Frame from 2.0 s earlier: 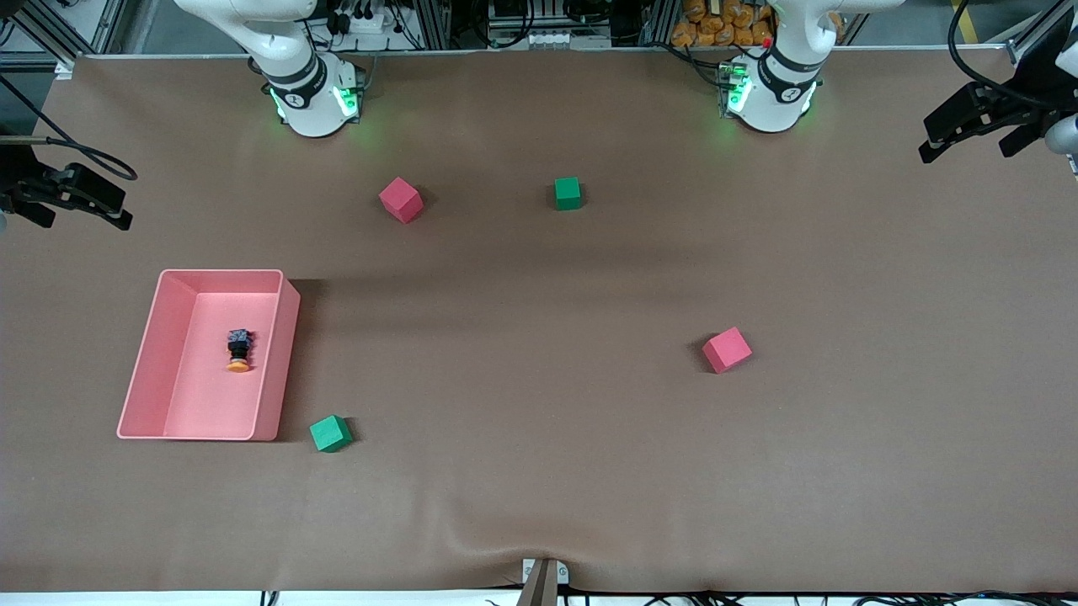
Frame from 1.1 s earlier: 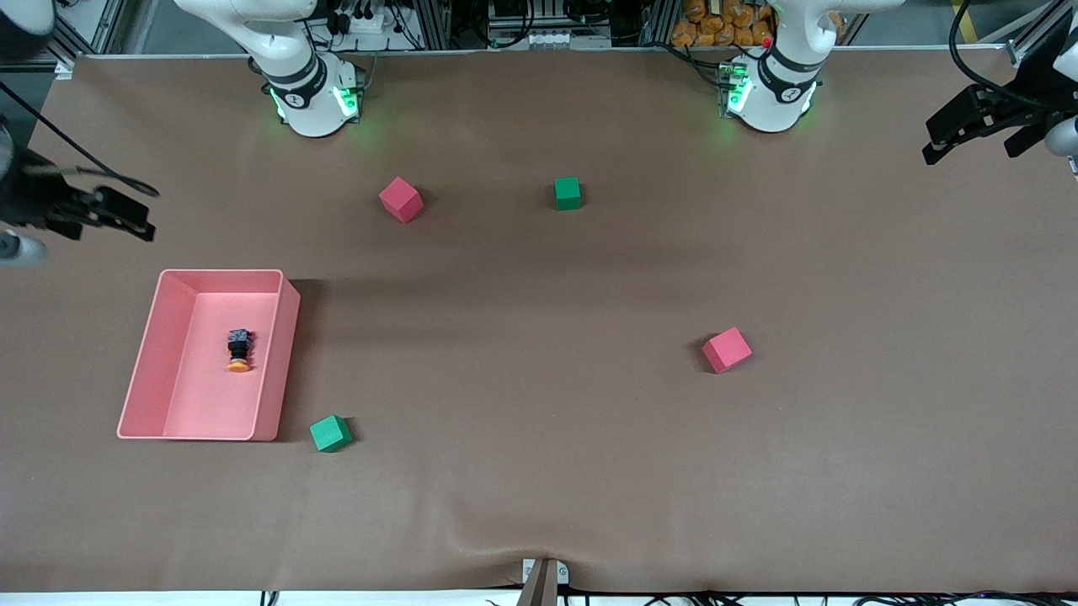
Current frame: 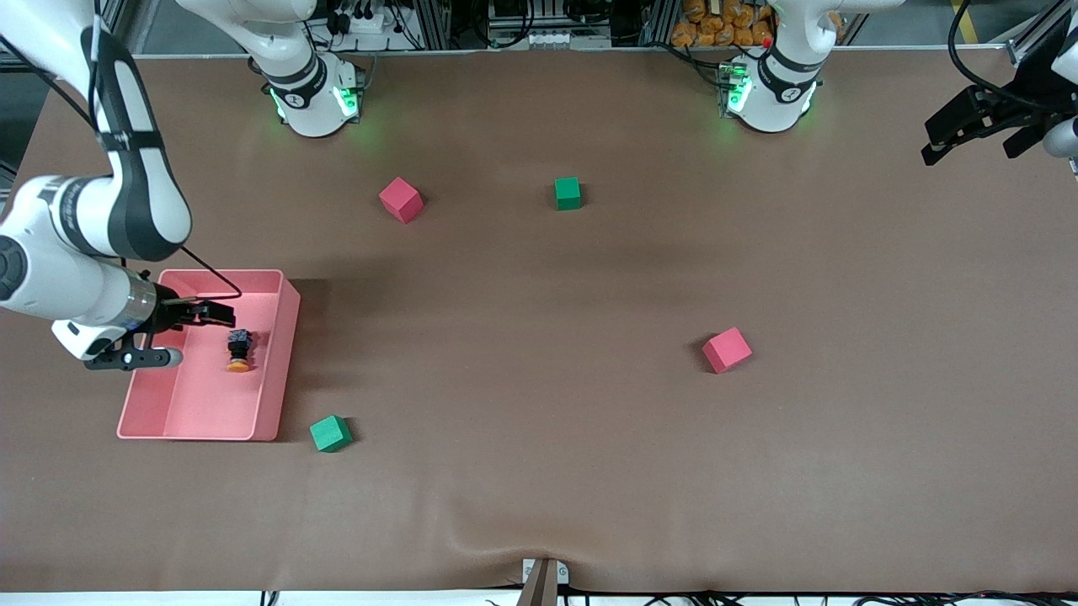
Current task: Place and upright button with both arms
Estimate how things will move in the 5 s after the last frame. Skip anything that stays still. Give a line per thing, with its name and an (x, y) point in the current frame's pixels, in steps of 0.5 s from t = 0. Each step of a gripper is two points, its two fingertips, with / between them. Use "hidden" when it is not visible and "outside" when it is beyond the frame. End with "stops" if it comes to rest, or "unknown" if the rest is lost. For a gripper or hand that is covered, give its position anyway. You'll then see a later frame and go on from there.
black push button with orange cap: (239, 350) (239, 350) (239, 350) (235, 351) (227, 351) (217, 346) (258, 334) (385, 326) (511, 313) (577, 299) (596, 295)
robot's left gripper: (928, 160)/(1004, 152) (928, 160)/(1004, 152) (932, 160)/(1008, 152) (934, 161)/(1009, 152) (929, 161)/(1005, 152) (926, 163)/(1001, 155) (925, 161)/(1001, 153) (925, 161)/(1001, 153) (924, 159)/(1000, 152) (906, 158)/(982, 152) (859, 173)/(929, 171)
robot's right gripper: (182, 325)/(230, 322) (196, 336)/(240, 334) (208, 348)/(249, 347) (217, 350)/(251, 349) (224, 353)/(242, 352) (199, 344)/(218, 342) (250, 331)/(271, 331) (365, 326)/(387, 327) (500, 317)/(521, 318) (566, 301)/(585, 301) (585, 292)/(604, 292)

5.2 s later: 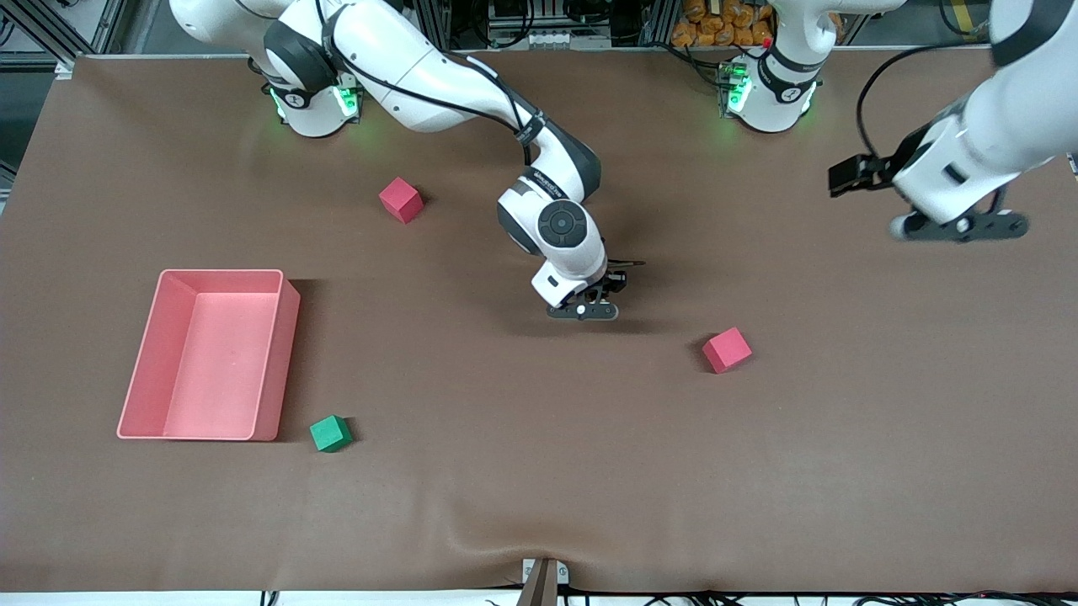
robot's left gripper: (835, 191)/(901, 190) (786, 211)/(844, 212) (730, 228)/(781, 230) (699, 252)/(749, 252) (648, 270)/(696, 268) (615, 277)/(661, 277) (592, 292)/(636, 290) (583, 290)/(626, 287) (578, 291)/(614, 287) (581, 289)/(607, 286) (584, 288)/(603, 286)
robot's right gripper: (587, 291)/(605, 291) (582, 297)/(608, 296) (552, 302)/(597, 304) (469, 297)/(520, 308) (364, 302)/(417, 317) (281, 281)/(335, 301) (218, 256)/(275, 271) (152, 240)/(213, 251) (113, 237)/(175, 247) (70, 227)/(134, 236) (69, 222)/(134, 228)

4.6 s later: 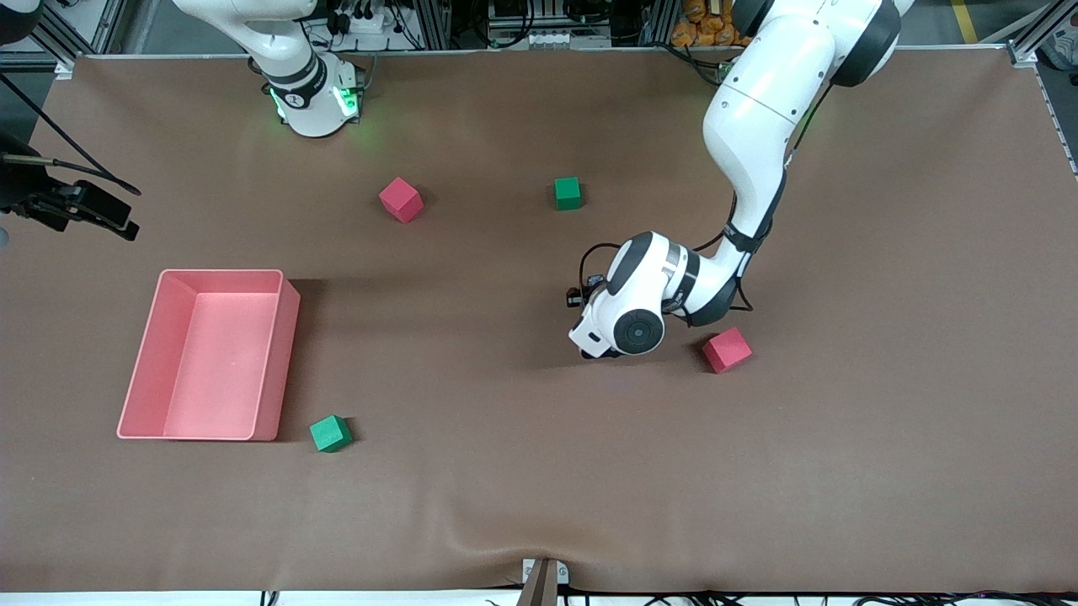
black push button with orange cap: (598, 295) (593, 295) (590, 295) hidden (502, 309) (489, 294) (488, 286) (490, 284) (493, 282) stops
robot's left gripper: (581, 289)/(607, 286) (584, 288)/(603, 286) (557, 298)/(576, 294) (512, 316)/(533, 314) (482, 299)/(504, 299) (477, 296)/(499, 292) (480, 298)/(499, 292) (483, 291)/(502, 286) (488, 289)/(506, 284) stops
robot's right gripper: (68, 226)/(133, 234) (69, 221)/(134, 227) (61, 220)/(127, 225) (58, 220)/(126, 220) (56, 218)/(125, 218) stops

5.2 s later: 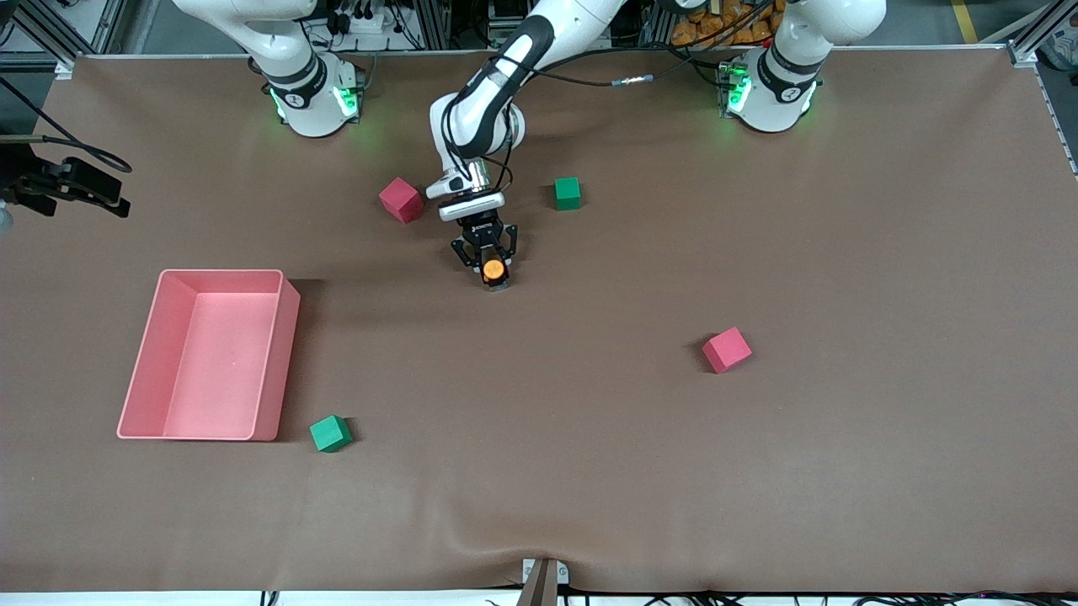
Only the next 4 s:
robot's left gripper: (488, 282)/(507, 277) (473, 273)/(513, 261) (445, 217)/(487, 204) (440, 182)/(489, 165) (524, 176)/(586, 155) (713, 233)/(777, 205) (886, 263)/(953, 245) (934, 240)/(1006, 229) (920, 198)/(991, 188)

